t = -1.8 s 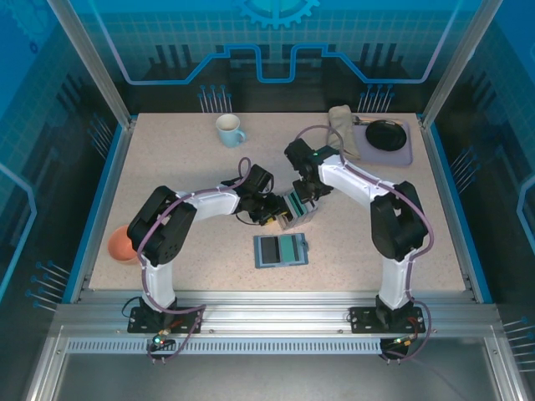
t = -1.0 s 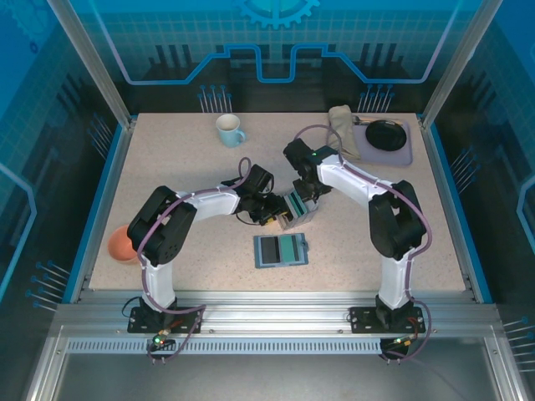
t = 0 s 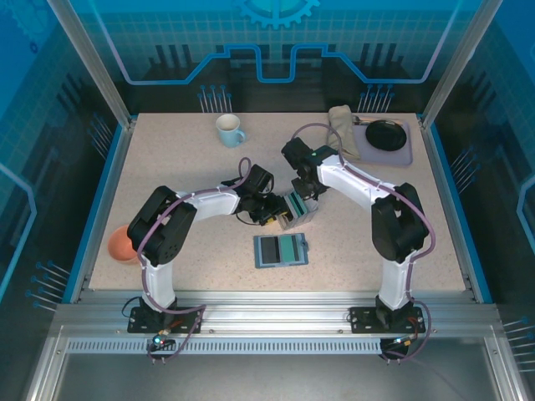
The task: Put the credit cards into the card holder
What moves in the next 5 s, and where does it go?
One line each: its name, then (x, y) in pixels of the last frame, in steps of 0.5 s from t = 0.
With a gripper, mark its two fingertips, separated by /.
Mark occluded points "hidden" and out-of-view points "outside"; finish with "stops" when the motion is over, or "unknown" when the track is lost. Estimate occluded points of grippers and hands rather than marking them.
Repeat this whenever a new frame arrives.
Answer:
white card with black stripe: (308, 205) (303, 200) (298, 196) (293, 192) (289, 192) (290, 193) (291, 218) (295, 239) stops
robot's left gripper: (275, 219)/(284, 213) (274, 219)/(284, 213) (267, 216)/(280, 209) (273, 209)/(284, 199) (283, 200)/(287, 196) (284, 199)/(284, 199) (278, 205)/(284, 198) (241, 247)/(262, 236) (242, 255)/(262, 247) (248, 257)/(262, 252) (249, 257)/(259, 254)
robot's right gripper: (311, 192)/(315, 190) (310, 187)/(310, 187) (310, 185)/(310, 185) (298, 191)/(298, 191) (293, 192)/(293, 193) (295, 193)/(298, 195) (301, 194)/(301, 194) (301, 242)/(301, 242) (310, 247)/(310, 248) (308, 246)/(308, 246) (302, 242)/(302, 242)

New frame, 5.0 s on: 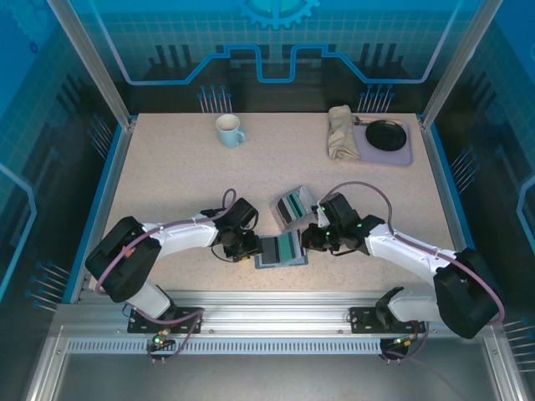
white card with black stripe: (297, 243) (283, 246) (286, 246) (282, 247) (277, 248) (270, 251) stops
robot's left gripper: (249, 257)/(259, 254) (243, 253)/(255, 248) (245, 254)/(261, 248) (249, 256)/(262, 252) (250, 257)/(259, 253) (250, 257)/(259, 253) (250, 256)/(259, 253) (250, 256)/(260, 253) (251, 256)/(260, 252) (252, 256)/(261, 252) (249, 247)/(263, 241)
robot's right gripper: (302, 242)/(303, 242) (287, 244)/(288, 244) (291, 244)/(291, 244) (288, 246)/(289, 246) (284, 246)/(284, 246) (276, 250)/(278, 251) (275, 251)/(279, 252) (279, 251)/(279, 251) (280, 251)/(280, 251) (272, 249)/(275, 251) (283, 210)/(297, 210)

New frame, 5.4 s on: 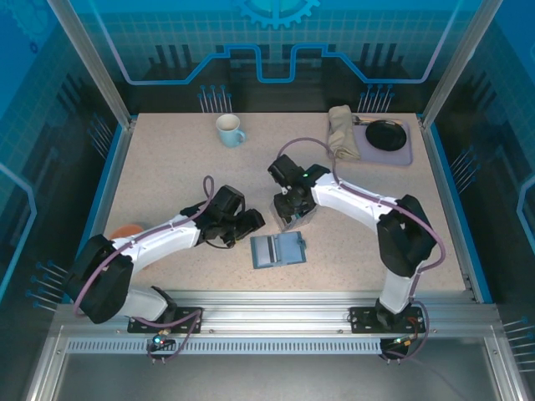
black card: (285, 211) (285, 211) (285, 211) (285, 211) (284, 209) (283, 203) (283, 202) (281, 202) (280, 199) (271, 223) (269, 242)
clear box of cards: (295, 208) (295, 208) (295, 208) (295, 207) (301, 204) stops
robot's left gripper: (243, 236)/(261, 225) (242, 236)/(259, 225) (242, 237)/(259, 225) (242, 237)/(259, 225) (242, 237)/(259, 225) (242, 237)/(259, 225) (259, 220)/(270, 208) (272, 208)/(277, 201) (273, 203)/(274, 202) (264, 220)/(264, 220) (263, 248)/(263, 248)
robot's right gripper: (284, 210)/(296, 205) (284, 211)/(294, 206) (284, 211)/(293, 205) (288, 208)/(296, 201) (290, 204)/(294, 202) (291, 200)/(291, 200) (294, 197)/(294, 197) (286, 199)/(286, 199) (287, 197)/(287, 197) (297, 219)/(311, 222) (293, 243)/(312, 243)

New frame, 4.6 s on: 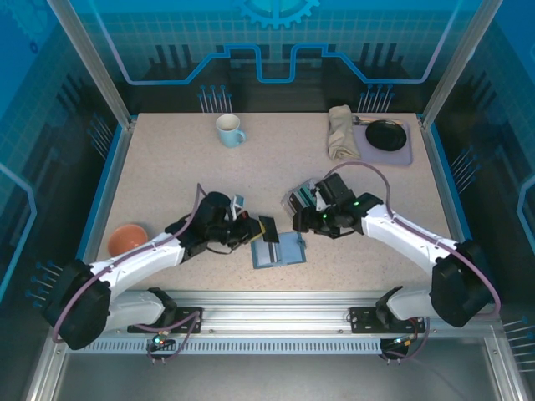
black card: (269, 229) (269, 245) (274, 245) (278, 245) (279, 246) (279, 247) (283, 247) (285, 246) stops
robot's left gripper: (263, 230)/(263, 230) (265, 247)/(265, 247) (269, 246)/(269, 246) (274, 246)/(274, 246) (274, 248)/(274, 248) (272, 251)/(272, 251) (278, 249)/(278, 249) (279, 251)/(282, 250) (278, 253)/(279, 252) (282, 253)/(283, 252) (282, 252)/(284, 251)
robot's right gripper: (296, 226)/(312, 229) (294, 245)/(312, 245) (300, 246)/(310, 246) (301, 245)/(306, 246) stops

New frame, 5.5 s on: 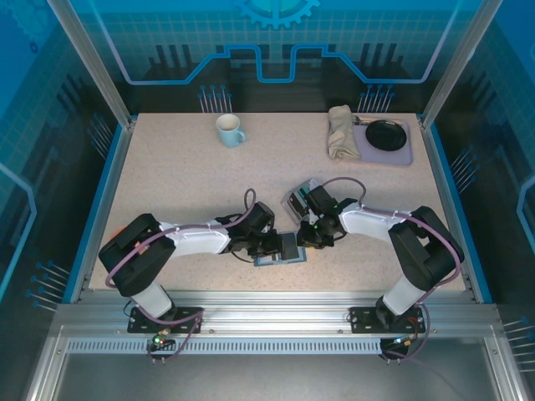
clear box of cards: (304, 202) (304, 202) (304, 202) (304, 202) (304, 202) (303, 203) (298, 206) (294, 209) stops
robot's left gripper: (277, 251)/(280, 250) (281, 251)/(283, 250) (277, 251)/(279, 250) (272, 247)/(277, 246) (263, 232)/(280, 226) (256, 226)/(271, 217) (267, 215)/(279, 207) (270, 215)/(278, 210) stops
robot's right gripper: (301, 245)/(305, 245) (301, 245)/(305, 246) (301, 245)/(306, 245) (305, 224)/(321, 226) (313, 181)/(334, 185) (295, 195)/(312, 199) (302, 195)/(316, 194) (295, 203)/(305, 200) stops

